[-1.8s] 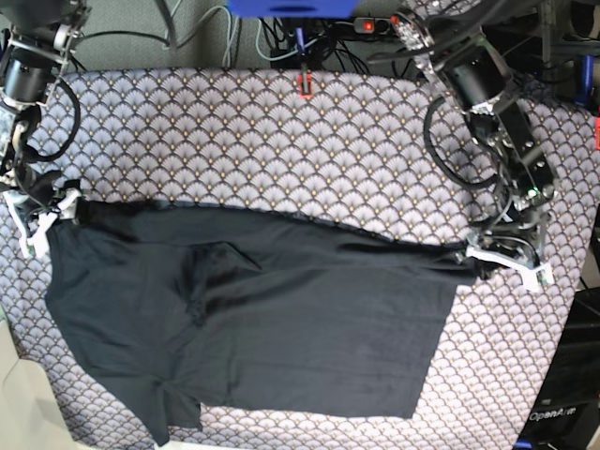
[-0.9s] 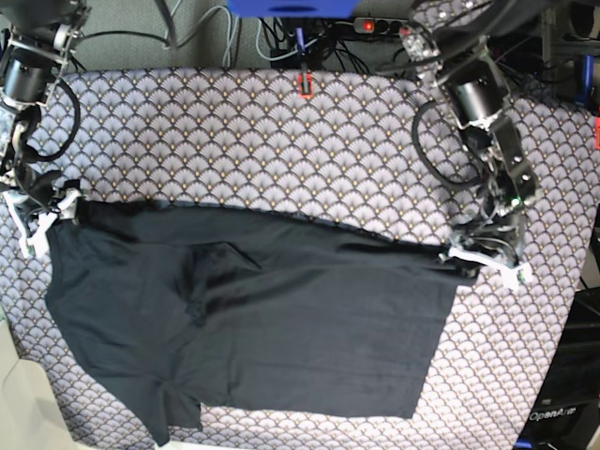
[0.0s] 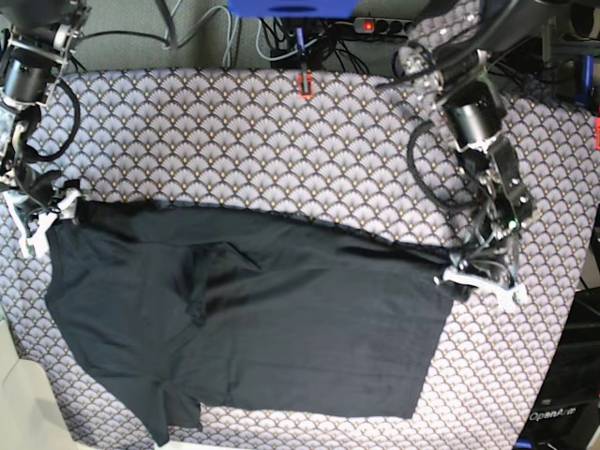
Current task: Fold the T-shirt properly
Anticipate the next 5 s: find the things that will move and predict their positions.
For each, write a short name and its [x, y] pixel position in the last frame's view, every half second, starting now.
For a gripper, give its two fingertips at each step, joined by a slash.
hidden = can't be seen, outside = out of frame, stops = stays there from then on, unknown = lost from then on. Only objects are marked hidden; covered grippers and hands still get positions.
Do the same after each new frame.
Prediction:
robot's left gripper: [461, 290]/[457, 292] [453, 317]/[449, 320] [457, 336]/[453, 339] [469, 352]/[466, 355] [477, 348]/[474, 351] [517, 303]/[513, 305] [430, 265]/[425, 265] [413, 269]/[408, 268] [385, 279]/[380, 277] [408, 327]/[404, 326] [462, 291]/[457, 291]

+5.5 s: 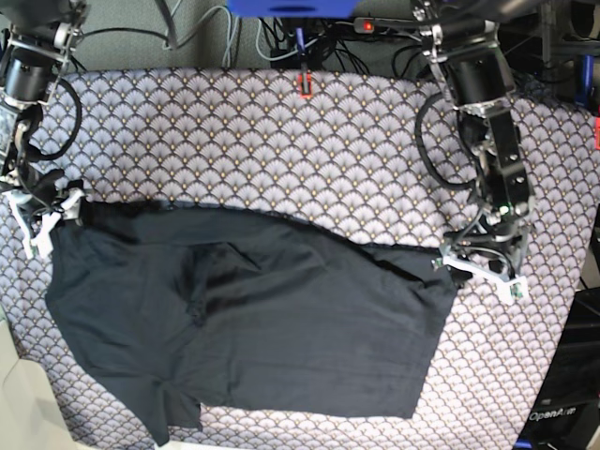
dark T-shirt: [238, 311] [238, 311] [238, 311] [238, 311] [239, 310] [243, 299] [249, 275] [252, 245] [253, 228] [254, 219] [253, 219]
robot's left gripper: [486, 274]/[455, 285] [467, 262]/[443, 272] [458, 273]/[440, 281] [449, 273]/[448, 274] [450, 269]/[448, 270] [457, 254]/[455, 254] [464, 220]/[462, 220] [475, 184]/[473, 185] [485, 155]/[483, 156] [486, 149]/[484, 149] [486, 149]/[484, 150]
robot's right gripper: [91, 219]/[69, 221] [91, 218]/[69, 221] [91, 218]/[69, 221] [91, 218]/[69, 221] [76, 216]/[74, 217] [77, 203]/[74, 203] [79, 173]/[76, 174] [74, 141]/[71, 142] [73, 120]/[71, 121] [74, 110]/[71, 111] [76, 111]/[69, 113]

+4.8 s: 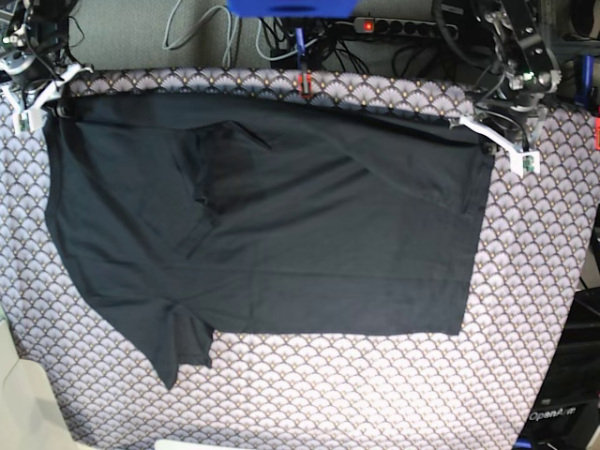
robot's left gripper: [486, 149]/[484, 150] [486, 149]/[473, 149] [496, 146]/[483, 147] [499, 151]/[482, 152] [510, 154]/[490, 157] stops
robot's right gripper: [74, 110]/[71, 111] [65, 109]/[55, 110] [53, 112]/[43, 113] [57, 121]/[32, 124] [41, 127]/[14, 128] [44, 128]/[16, 129] [51, 124]/[21, 128] [110, 154]/[78, 166] [161, 149]/[128, 165] [206, 147]/[174, 167] [210, 162]/[179, 183]

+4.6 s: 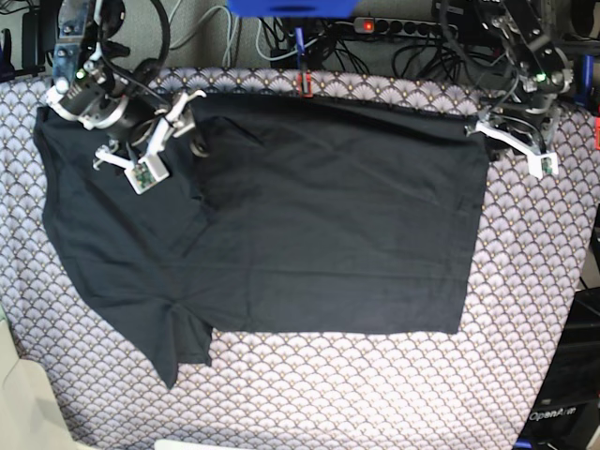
robot's right gripper: [206, 151]/[174, 171] [218, 161]/[186, 183] [223, 167]/[193, 187] [218, 176]/[196, 191] [205, 209]/[203, 211] [190, 245]/[187, 247] [186, 239]/[183, 241] [187, 240]/[168, 255] [80, 206]/[60, 216] [65, 156]/[43, 165] [58, 147]/[33, 154]

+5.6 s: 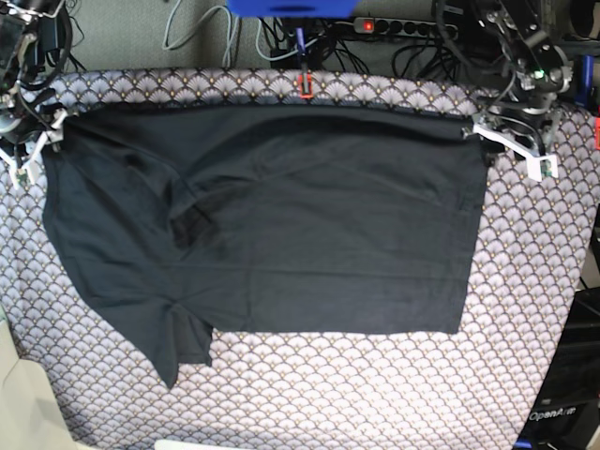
robot's left gripper: [512, 159]/[485, 163] [531, 205]/[502, 210] [516, 317]/[490, 322] [455, 296]/[430, 298] [486, 264]/[459, 264] [500, 250]/[471, 249] [516, 243]/[488, 244] [518, 238]/[490, 239] [518, 238]/[489, 239] [518, 285]/[490, 288] [485, 299]/[461, 308]
robot's right gripper: [63, 146]/[38, 153] [42, 188]/[16, 196] [67, 296]/[45, 300] [82, 310]/[61, 312] [90, 288]/[69, 290] [85, 278]/[65, 277] [91, 271]/[71, 269] [83, 266]/[63, 264] [85, 260]/[79, 260] [85, 252]/[83, 252] [88, 251]/[86, 251]

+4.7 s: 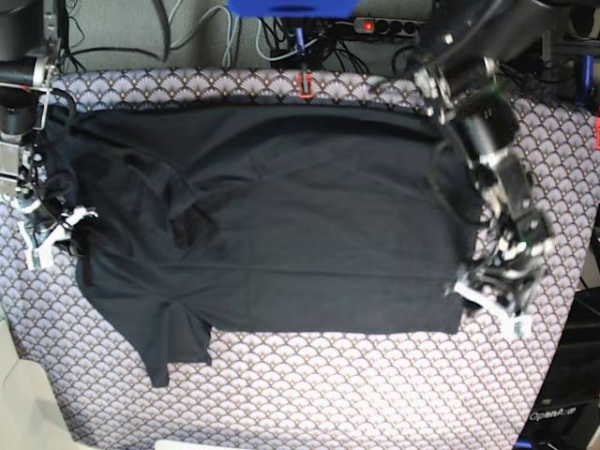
dark T-shirt: [254, 222] [254, 222] [254, 222] [253, 218] [252, 215] [250, 195] [245, 177] [250, 162] [251, 155] stops
robot's left gripper: [493, 309]/[466, 312] [473, 301]/[449, 308] [463, 304]/[438, 311] [454, 300]/[453, 301] [465, 287]/[463, 287] [496, 281]/[494, 281] [486, 233]/[484, 233] [511, 213]/[509, 213] [506, 177]/[504, 177] [491, 160]/[489, 160] [485, 153]/[482, 153]
robot's right gripper: [87, 252]/[85, 252] [88, 250]/[85, 250] [88, 251]/[85, 251] [87, 256]/[85, 256] [72, 255]/[70, 256] [56, 237]/[54, 238] [20, 206]/[17, 206] [39, 161]/[37, 161] [45, 133]/[42, 134] [53, 122]/[50, 122] [57, 115]/[53, 115]

